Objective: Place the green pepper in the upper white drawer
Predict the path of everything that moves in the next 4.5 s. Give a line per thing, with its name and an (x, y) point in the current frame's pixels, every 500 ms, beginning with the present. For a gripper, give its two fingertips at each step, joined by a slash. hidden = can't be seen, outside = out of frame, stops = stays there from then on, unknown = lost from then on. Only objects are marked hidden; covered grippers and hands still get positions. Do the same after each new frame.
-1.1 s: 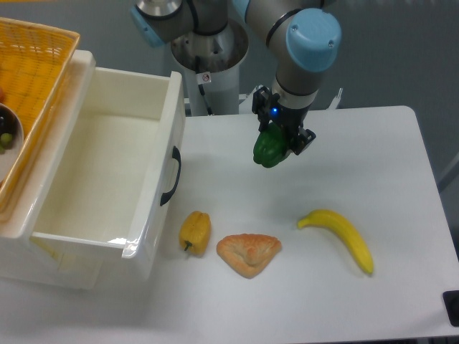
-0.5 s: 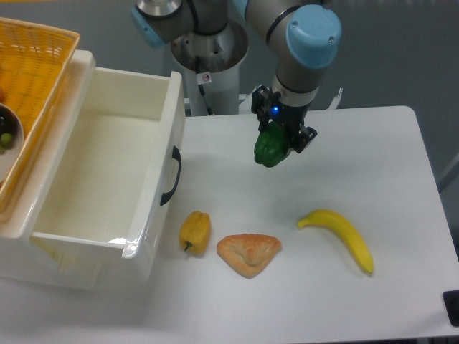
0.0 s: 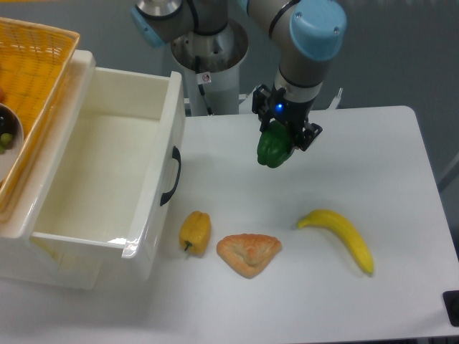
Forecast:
green bell pepper: (275, 146) (250, 133) (225, 120) (192, 113) (159, 115) (142, 116) (135, 119) (133, 135) (135, 165) (135, 159)
gripper: (281, 148)/(268, 137) (268, 136)/(251, 127) (237, 115)/(218, 107) (194, 116)/(174, 107) (164, 117)/(143, 107) (147, 120)/(126, 109) (143, 120)/(122, 108) (149, 130)/(110, 107) (148, 130)/(106, 105) (179, 135)/(135, 114)

